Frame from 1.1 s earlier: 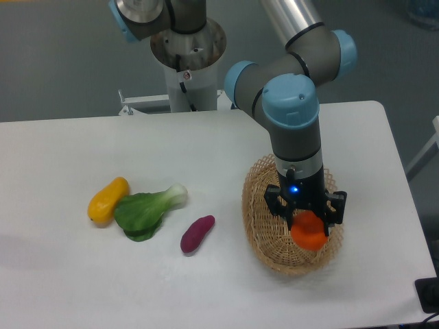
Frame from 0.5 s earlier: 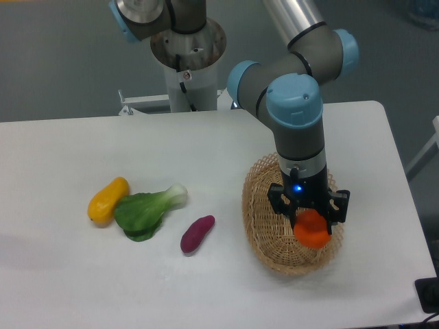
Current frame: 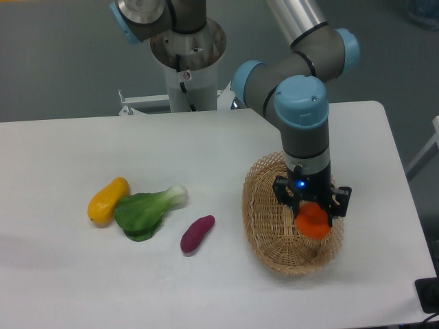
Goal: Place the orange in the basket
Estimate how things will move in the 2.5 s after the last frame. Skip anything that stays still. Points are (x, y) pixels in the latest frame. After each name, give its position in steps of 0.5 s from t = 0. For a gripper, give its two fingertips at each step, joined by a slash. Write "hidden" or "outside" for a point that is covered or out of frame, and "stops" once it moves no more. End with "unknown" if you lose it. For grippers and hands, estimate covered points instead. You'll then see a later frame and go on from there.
orange: (313, 221) (313, 204) (290, 207) (287, 210) stops
gripper: (328, 223)/(299, 217) (331, 205)/(306, 195) (301, 210)/(277, 202) (301, 211)/(274, 202) (316, 212)/(279, 201) (333, 210)/(294, 200)

